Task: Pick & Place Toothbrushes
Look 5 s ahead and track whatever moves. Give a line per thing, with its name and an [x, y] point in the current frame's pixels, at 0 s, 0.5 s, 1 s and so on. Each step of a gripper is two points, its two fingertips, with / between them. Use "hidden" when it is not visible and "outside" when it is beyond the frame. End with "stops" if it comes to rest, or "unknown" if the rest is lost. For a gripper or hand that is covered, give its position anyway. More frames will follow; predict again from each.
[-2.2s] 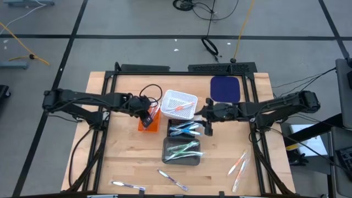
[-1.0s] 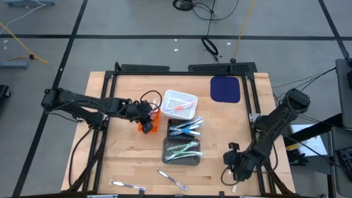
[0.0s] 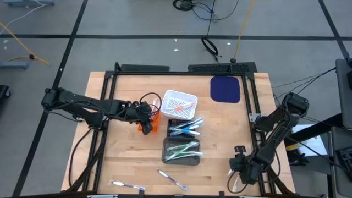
orange wrapped toothbrush: [237, 163] [229, 160] [222, 156] [215, 153] [206, 142] [198, 131] [189, 120] [188, 117] [188, 116] [188, 115] [186, 111]
orange wrapped toothbrush: [241, 173] [240, 176] [240, 178] stops
robot's left gripper: [151, 117]/[153, 120] [153, 116]/[155, 120] [153, 116]/[155, 120] [163, 116]/[164, 120] [172, 114]/[173, 119] [180, 115]/[180, 121] [186, 118]/[186, 124] [188, 115]/[189, 121] [190, 117]/[190, 118] [190, 118]/[190, 118] [187, 111]/[187, 111]
robot's right gripper: [238, 170]/[237, 164] [237, 166]/[237, 165] [232, 164]/[232, 163] [212, 153]/[212, 153] [198, 136]/[198, 135] [189, 123]/[189, 123] [188, 118]/[188, 118] [187, 115]/[187, 115] [186, 116]/[186, 115] [186, 118]/[186, 114] [188, 116]/[190, 109]

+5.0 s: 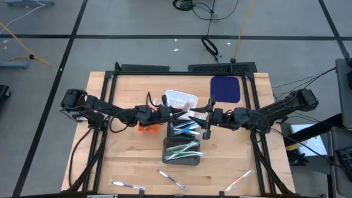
orange wrapped toothbrush: [186, 111] [180, 95] [179, 95] [179, 95] [179, 98] [180, 104] stops
robot's left gripper: [187, 111]/[187, 111] [179, 100]/[179, 100] [175, 97]/[176, 98] [175, 98]/[175, 99] [175, 99]/[177, 102] [174, 99]/[177, 104] [175, 111]/[177, 118] [175, 120]/[177, 127] stops
robot's right gripper: [188, 116]/[190, 109] [191, 115]/[193, 109] [193, 120]/[194, 114] [193, 120]/[194, 115] [193, 121]/[194, 115] [193, 127]/[193, 121] [208, 161]/[206, 156] [225, 183]/[222, 178] [229, 189]/[228, 184] [232, 190]/[230, 185] [231, 187]/[230, 185]

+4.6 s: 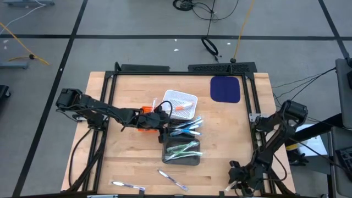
orange wrapped toothbrush: [239, 180] [239, 181] [232, 176] [219, 160] [207, 140] [200, 124] [196, 119] [196, 119] [194, 119] [192, 116] [185, 107]
robot's left gripper: [174, 121]/[176, 129] [174, 122]/[175, 129] [174, 122]/[175, 129] [176, 121]/[177, 128] [183, 117]/[184, 125] [185, 114]/[186, 122] [188, 114]/[189, 122] [195, 116]/[196, 124] [198, 122]/[198, 122] [197, 120]/[197, 120] [185, 108]/[185, 109]
robot's right gripper: [232, 189]/[230, 184] [231, 186]/[230, 186] [225, 180]/[225, 180] [209, 155]/[209, 155] [203, 136]/[203, 136] [197, 120]/[197, 120] [193, 115]/[193, 115] [193, 115]/[193, 115] [192, 116]/[192, 116] [192, 112]/[192, 110] [191, 112]/[193, 105]

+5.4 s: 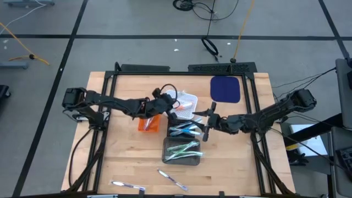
orange wrapped toothbrush: [177, 100] [179, 101] [181, 102] stops
purple wrapped toothbrush: [173, 180] [173, 180] [173, 180] [173, 180] [173, 180] [173, 180] [173, 180] [173, 180] [174, 180] [178, 180] [180, 175]
robot's left gripper: [177, 100]/[177, 100] [176, 100]/[176, 100] [176, 101]/[177, 103] [175, 101]/[178, 106] [165, 127]/[167, 134] [153, 155]/[151, 164] [156, 168]/[154, 176] [160, 170]/[158, 178] [161, 169]/[160, 174] [160, 177]/[160, 177] [165, 170]/[165, 170]
robot's right gripper: [190, 120]/[192, 113] [191, 128]/[193, 121] [192, 131]/[193, 125] [192, 132]/[193, 125] [192, 132]/[194, 125] [192, 131]/[193, 124] [192, 131]/[193, 124] [192, 131]/[193, 124] [192, 131]/[193, 125] [192, 132]/[193, 125] [192, 137]/[193, 130]

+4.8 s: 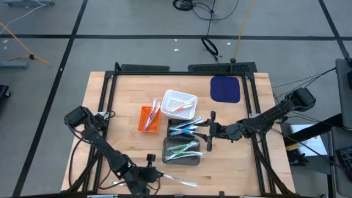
purple wrapped toothbrush: [179, 180] [181, 168] [183, 155] [185, 142] [185, 141] [178, 130] [175, 119] [172, 119] [169, 124] [170, 126] [170, 130]
robot's left gripper: [163, 176]/[163, 176] [165, 158]/[165, 158] [170, 147]/[170, 147] [170, 147]/[170, 147] [169, 145]/[170, 149] [169, 140]/[171, 146] [169, 135]/[172, 141] [165, 127]/[168, 131] [164, 125]/[167, 129] [165, 121]/[169, 125] [169, 124]/[170, 127]
robot's right gripper: [192, 132]/[193, 125] [192, 140]/[192, 133] [189, 146]/[188, 139] [189, 142]/[189, 142] [189, 140]/[189, 140] [179, 130]/[179, 130] [175, 118]/[175, 118] [171, 119]/[171, 119] [170, 123]/[170, 123] [170, 126]/[170, 126] [172, 133]/[172, 133]

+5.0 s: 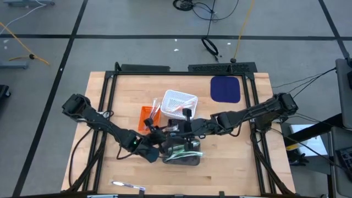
purple wrapped toothbrush: [170, 130] [171, 133] [153, 115] stops
robot's left gripper: [169, 124]/[170, 127] [170, 129]/[170, 130] [157, 118]/[157, 119] [149, 118]/[149, 118] [148, 119]/[148, 119] [146, 116]/[150, 119] [146, 140]/[148, 146] [134, 180]/[133, 188] [131, 186]/[131, 193] [131, 182]/[131, 188] [130, 184]/[130, 185]
robot's right gripper: [172, 133]/[172, 133] [174, 137]/[174, 135] [178, 142]/[178, 135] [179, 150]/[178, 144] stops

